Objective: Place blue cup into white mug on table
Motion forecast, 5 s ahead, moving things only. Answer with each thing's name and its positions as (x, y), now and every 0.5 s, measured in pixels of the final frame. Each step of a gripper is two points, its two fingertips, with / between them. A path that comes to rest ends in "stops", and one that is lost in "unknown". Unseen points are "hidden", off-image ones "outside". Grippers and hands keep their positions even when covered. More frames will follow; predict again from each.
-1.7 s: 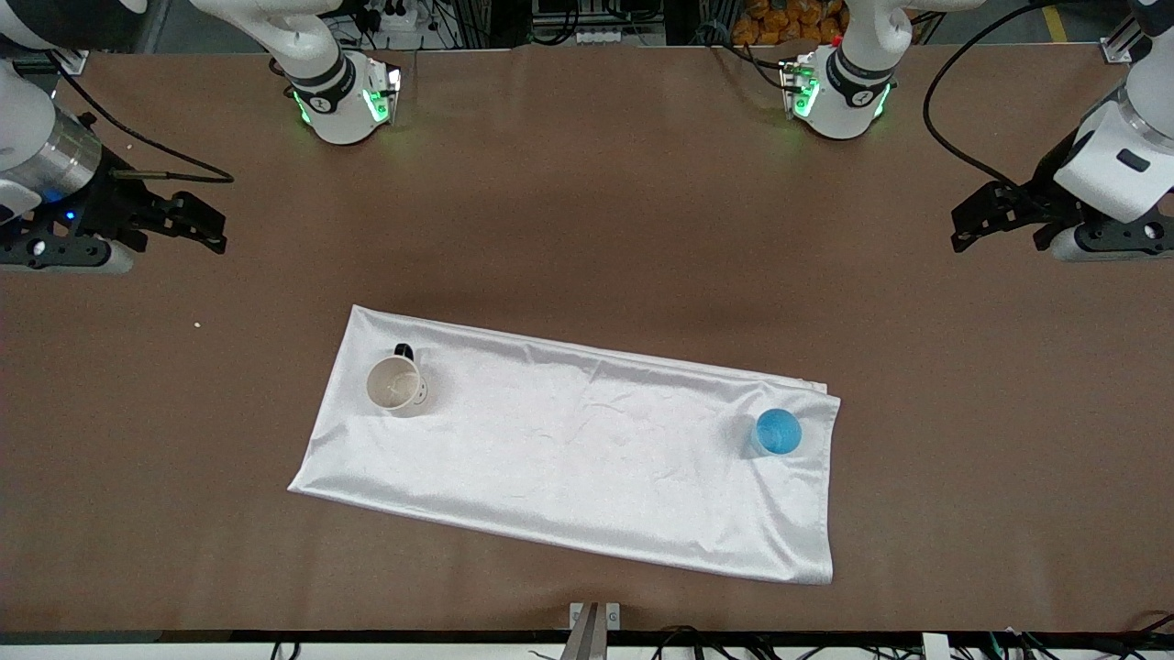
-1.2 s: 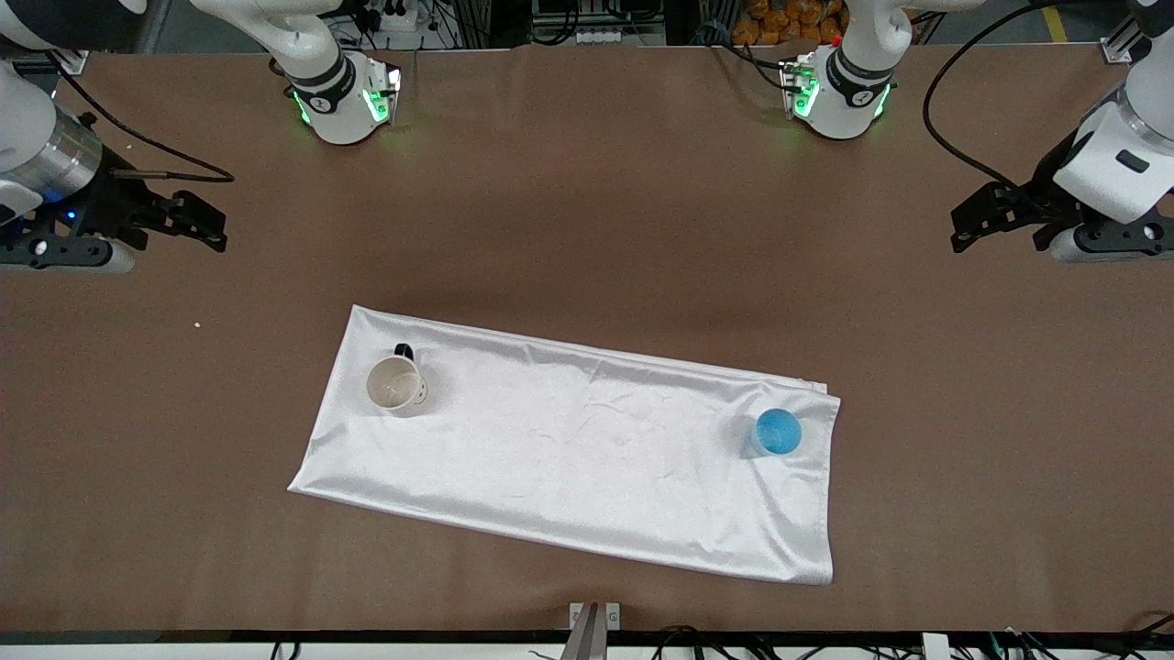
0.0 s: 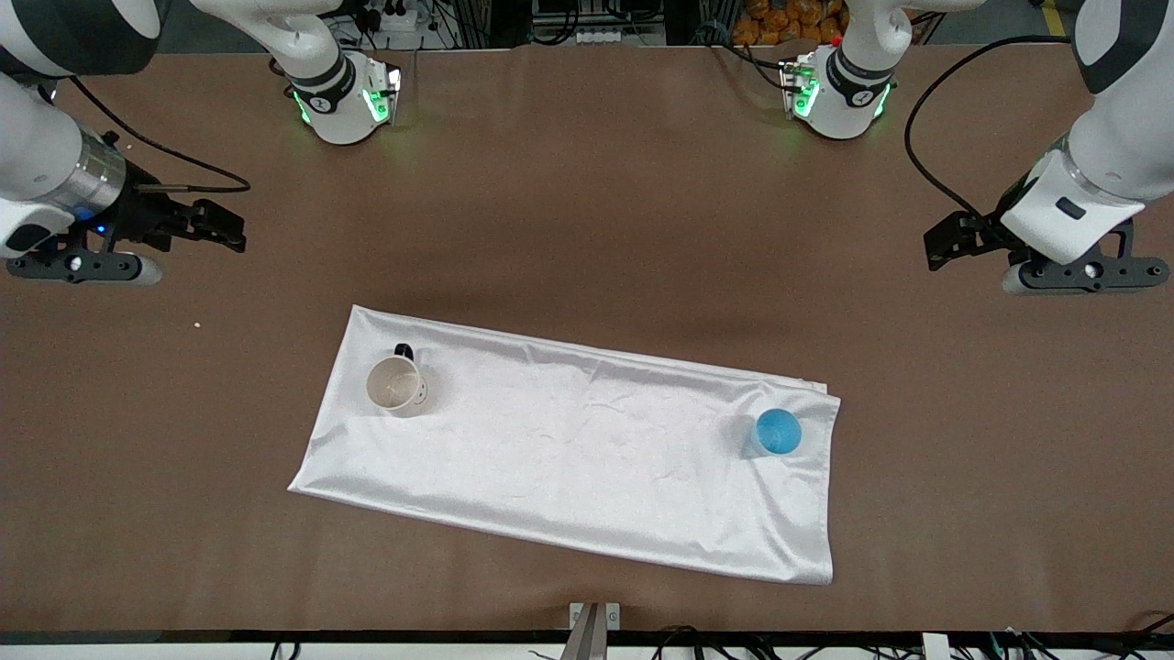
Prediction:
white mug with black handle: (396, 383) (396, 383) (396, 383) (396, 383) (396, 383) (396, 383) (396, 383) (396, 386) (395, 390) (394, 394) (427, 367)
robot's left gripper: (932, 266)/(1007, 264) (887, 279)/(958, 282) (837, 312)/(904, 318) (803, 331)/(866, 341) (778, 356)/(837, 367) (757, 376)/(813, 388) (749, 396)/(803, 409) (734, 411)/(787, 425) (729, 417)/(781, 432) (729, 420)/(775, 434) (749, 429)/(758, 432)
robot's right gripper: (173, 245)/(242, 245) (184, 249)/(250, 249) (209, 269)/(273, 264) (299, 302)/(356, 290) (328, 323)/(381, 311) (349, 348)/(399, 336) (358, 353)/(406, 342) (370, 367)/(416, 356) (388, 373)/(400, 370) (395, 372)/(399, 371) (412, 347)/(417, 347)

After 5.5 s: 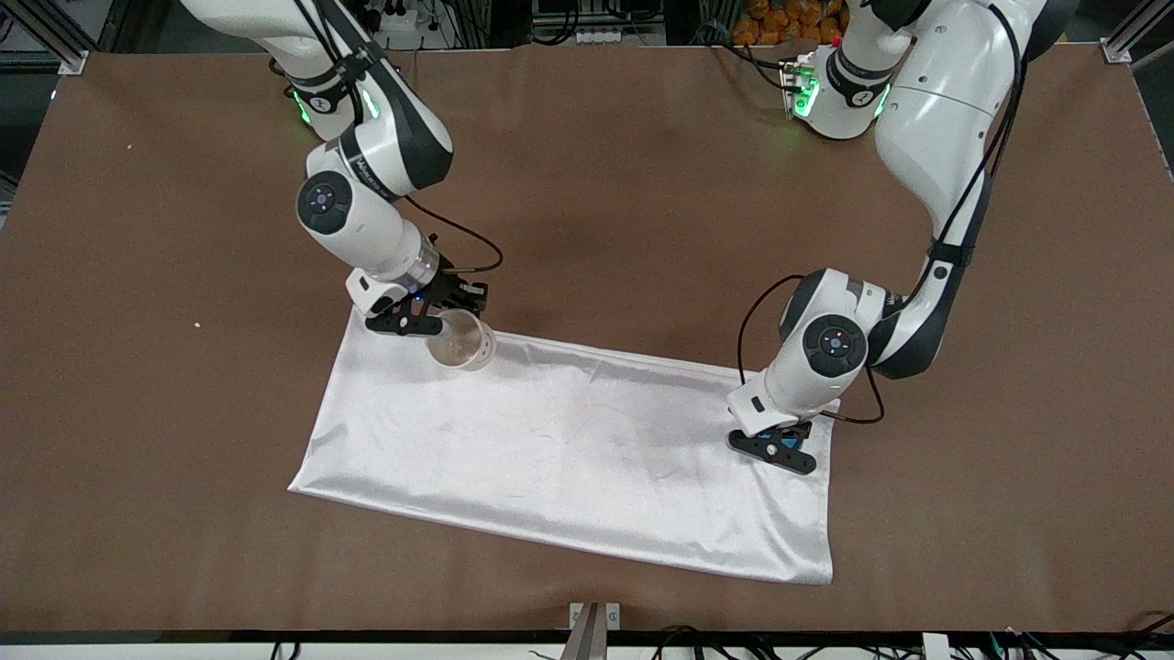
white mug with black handle: (460, 339) (515, 311) (540, 298) (554, 287) stops
blue cup: (780, 434) (801, 426) (828, 387) (841, 338) (835, 317) (824, 315) (771, 305) (718, 296) (664, 283) (608, 265) (573, 259)
robot's left gripper: (755, 431)/(757, 432) (771, 426)/(773, 427) (805, 384)/(808, 385) (800, 324)/(802, 324) (798, 316)/(801, 316) (796, 316)/(799, 316) (763, 314)/(765, 315) (702, 307)/(704, 307) (628, 287)/(630, 287) (568, 271)/(571, 271) (546, 259)/(548, 259)
robot's right gripper: (472, 310)/(476, 310) (535, 274)/(540, 274) (550, 273)/(554, 274) (566, 259)/(571, 260) (572, 256)/(582, 259) (557, 249)/(596, 262) (541, 246)/(585, 263) (488, 270)/(537, 286) (363, 336)/(413, 349) (313, 358)/(362, 368) (294, 369)/(347, 378)

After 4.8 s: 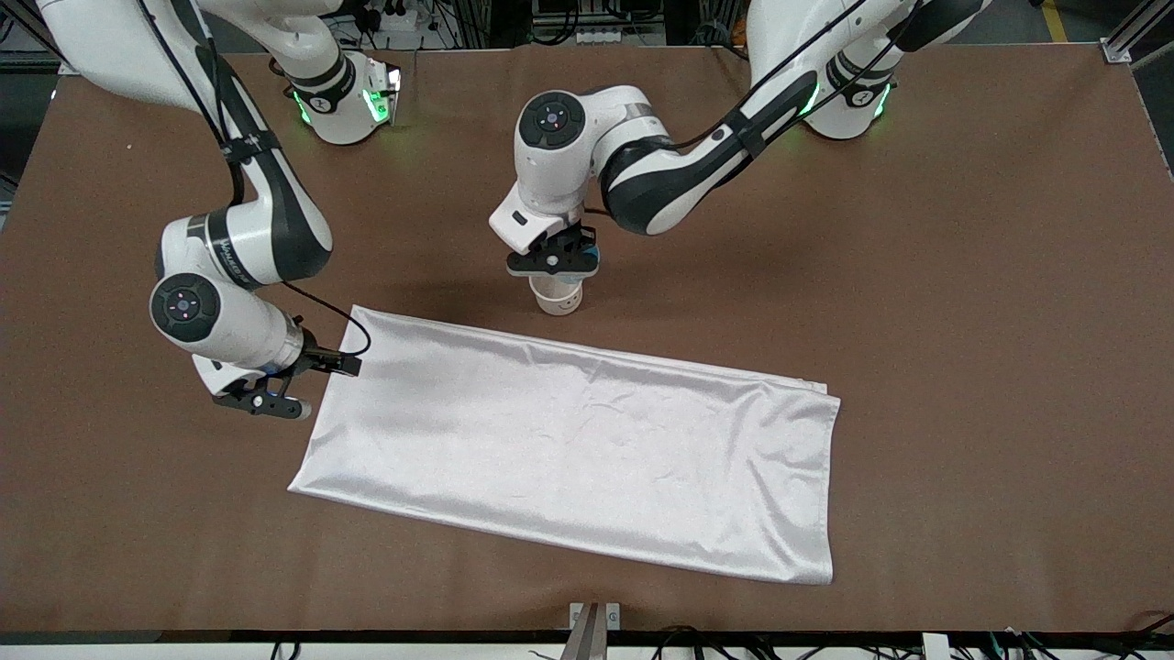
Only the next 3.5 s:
blue cup: (574, 255) (570, 266) (566, 276) (559, 287) stops
robot's left gripper: (550, 259)/(553, 259) (544, 267)/(546, 267) (543, 276)/(545, 276) (534, 281)/(557, 282) (533, 294)/(586, 292) (587, 287)/(646, 284) (680, 285)/(747, 279) (761, 267)/(831, 261)
robot's right gripper: (299, 360)/(350, 370) (274, 380)/(332, 385) (201, 347)/(269, 347) (194, 324)/(263, 321) (192, 308)/(260, 303) (184, 301)/(253, 296) (133, 287)/(211, 283) (109, 274)/(190, 272)

